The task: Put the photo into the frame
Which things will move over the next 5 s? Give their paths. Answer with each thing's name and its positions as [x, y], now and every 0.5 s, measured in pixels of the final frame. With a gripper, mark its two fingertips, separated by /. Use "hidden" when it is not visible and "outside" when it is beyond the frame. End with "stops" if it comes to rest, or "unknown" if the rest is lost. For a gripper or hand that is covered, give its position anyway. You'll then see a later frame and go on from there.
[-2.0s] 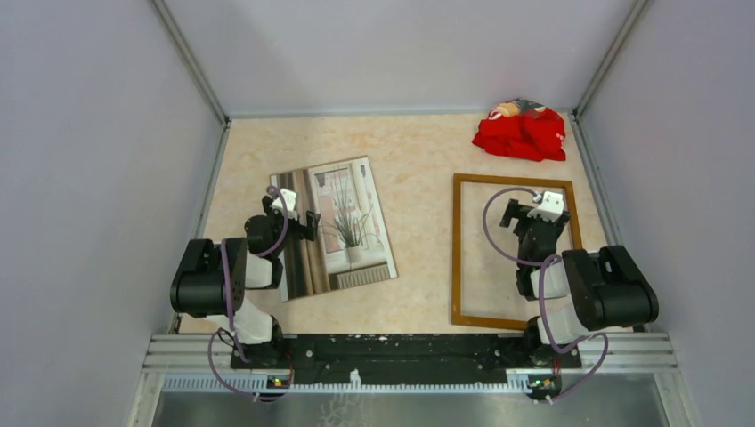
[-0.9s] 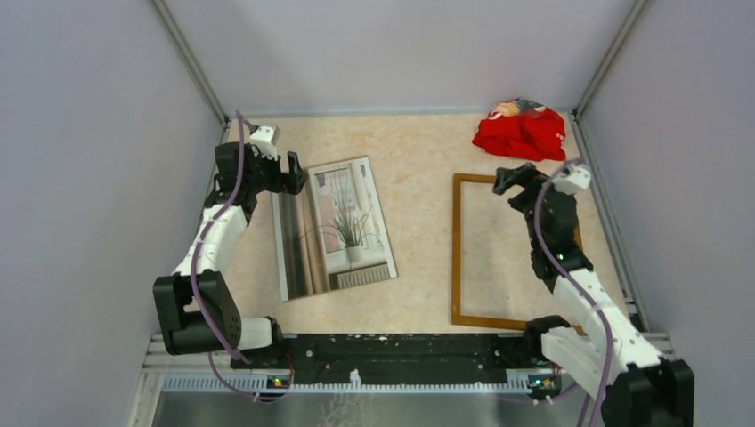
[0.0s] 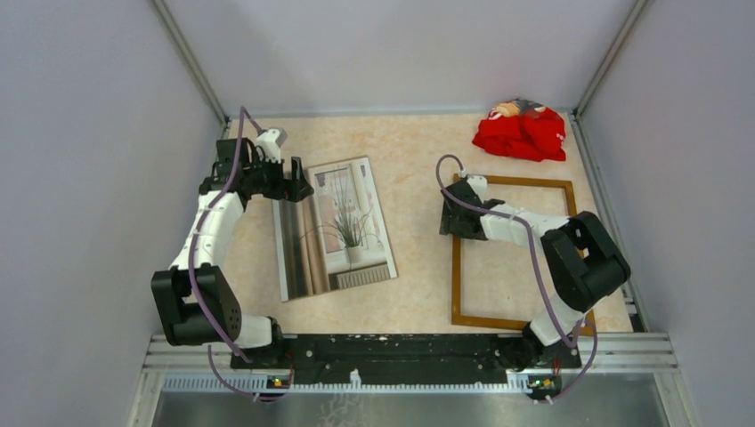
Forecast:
wooden picture frame: [517, 250] [505, 249] [448, 219] [416, 218] [411, 212] [433, 212] [446, 218] [454, 222] [432, 221] stops
photo of a potted plant: [334, 226] [334, 226] [334, 226] [334, 226] [334, 226] [334, 226] [334, 226] [334, 226] [319, 224] [313, 223] [311, 224]
clear glazing sheet: [334, 226] [334, 226] [334, 226] [334, 226] [334, 226] [334, 226] [334, 226] [334, 226] [319, 224] [313, 223] [311, 224]
robot's left gripper: [286, 185]/[312, 190] [286, 188]/[312, 193] [289, 186]/[315, 192] [297, 184]/[323, 192] [318, 183]/[344, 195] [349, 156]/[375, 173] [349, 164]/[374, 182] [344, 172]/[369, 190] [336, 174]/[363, 192] [332, 178]/[359, 196] [330, 179]/[357, 197]
robot's right gripper: [449, 230]/[472, 233] [447, 228]/[452, 229] [401, 183]/[405, 184] [379, 170]/[381, 173] [395, 154]/[396, 158] [429, 148]/[436, 172] [457, 159]/[477, 176] [486, 197]/[496, 200] [480, 205]/[487, 207] [474, 212]/[481, 212] [488, 213]/[494, 212]

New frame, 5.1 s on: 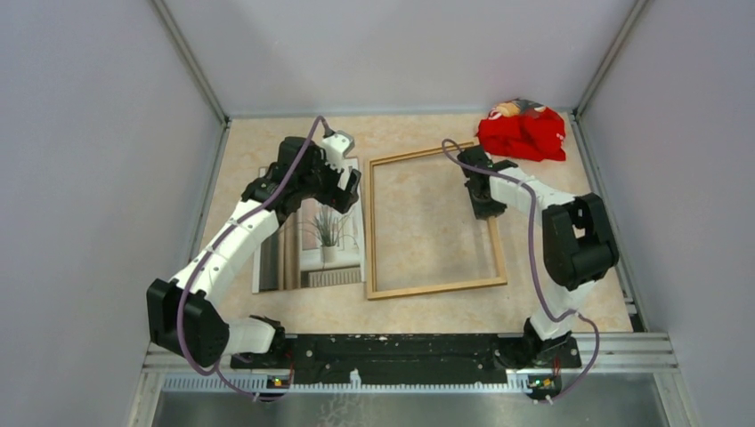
wooden picture frame: [431, 219] [433, 226] [433, 226] [433, 226] [437, 227] [449, 230] [451, 236] stops
robot's left gripper: [330, 180]/[357, 197] [327, 179]/[355, 196] [276, 178]/[306, 185] [252, 191]/[282, 195] [249, 198]/[280, 204] [249, 203]/[279, 209] [247, 201]/[277, 208] [228, 202]/[259, 208] [214, 211]/[243, 214] [229, 215]/[258, 219] [239, 207]/[267, 214]
robot's right gripper: [487, 217]/[494, 215] [479, 225]/[499, 220] [377, 202]/[399, 198] [367, 215]/[382, 212] [371, 215]/[376, 214] [388, 219]/[392, 219] [391, 217]/[395, 218] [362, 200]/[379, 200] [347, 213]/[366, 212] [349, 211]/[367, 212] [352, 209]/[368, 211]

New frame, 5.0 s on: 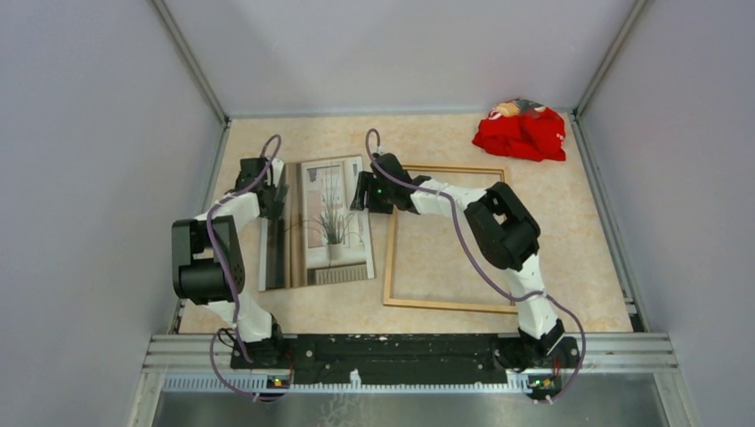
clear glazing sheet: [316, 221] [313, 223] [313, 223] [311, 223] [307, 221] [308, 221] [314, 217] [367, 217] [432, 232] [449, 237] [451, 233]
robot's left gripper: [242, 207]/[269, 214] [245, 205]/[273, 213] [249, 203]/[274, 211] [254, 202]/[277, 209] [257, 203]/[279, 210] [258, 203]/[279, 211] [251, 181]/[280, 191] [305, 169]/[330, 184] [377, 207]/[397, 223] [386, 217]/[393, 222] [381, 216]/[389, 222]
robot's right gripper: [352, 209]/[368, 211] [349, 218]/[366, 217] [346, 218]/[363, 214] [334, 211]/[349, 210] [326, 203]/[335, 207] [335, 214]/[338, 216] [341, 203]/[341, 203] [459, 189]/[459, 189] [487, 228]/[487, 228] [493, 232]/[494, 232] [485, 216]/[485, 216]

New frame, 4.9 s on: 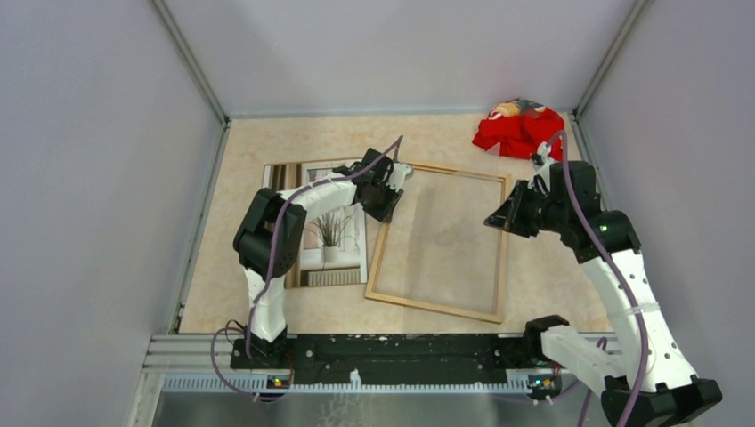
clear glazing sheet: [451, 235] [451, 223] [439, 232] [436, 238] [434, 242] [433, 242] [433, 240] stops
robot's left gripper: [383, 216]/[388, 220] [364, 205]/[382, 214] [342, 195]/[357, 201] [359, 223]/[367, 227] [368, 232]/[369, 232] [369, 234]/[369, 234] stops
robot's right gripper: [487, 220]/[487, 220] [474, 190]/[475, 190] [470, 194]/[470, 194] [483, 217]/[483, 217] [480, 227]/[480, 227] [477, 226]/[477, 226] [478, 220]/[478, 220] [478, 214]/[478, 214] [471, 212]/[472, 212] [468, 212]/[468, 212] [465, 214]/[465, 214]

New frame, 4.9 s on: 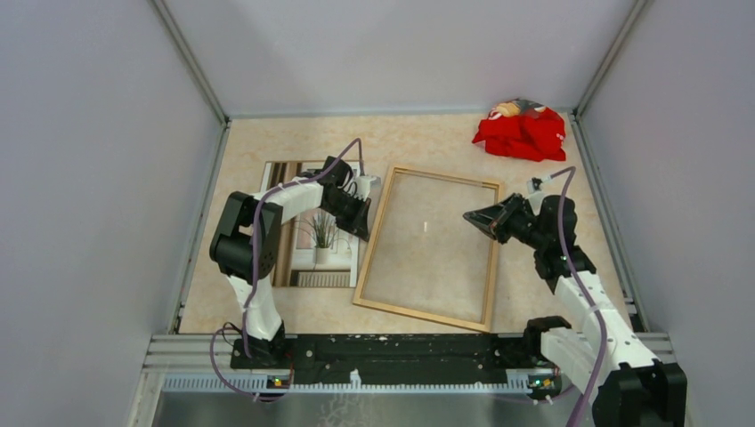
robot's right gripper: [465, 214]/[465, 214] [463, 213]/[463, 214] [459, 210]/[459, 211] [465, 216]/[466, 216] [471, 224]/[471, 225] [471, 226]/[471, 226] [469, 220]/[469, 220] [472, 224]/[472, 224] [475, 225]/[475, 225] [477, 226]/[477, 227] [477, 231]/[477, 231]

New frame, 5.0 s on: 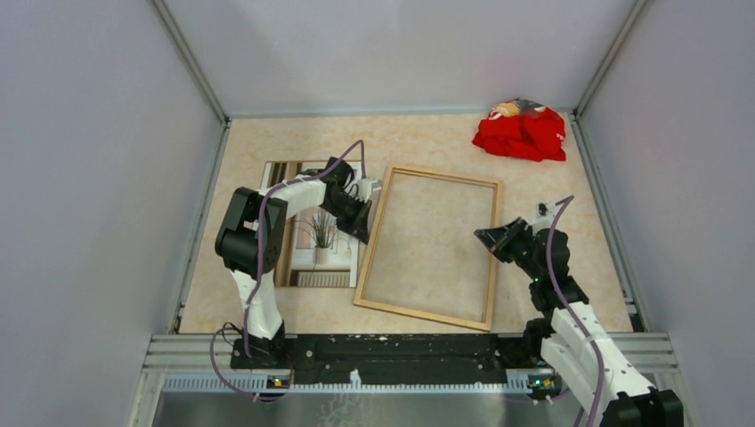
robot's right gripper: [477, 231]/[477, 231] [477, 226]/[477, 226] [478, 226]/[478, 226] [478, 228]/[478, 228] [478, 225]/[478, 225] [478, 224]/[478, 224] [479, 223]/[479, 223] [477, 221]/[477, 221] [475, 219]/[475, 219] [471, 214]/[472, 214] [467, 211]/[467, 211]

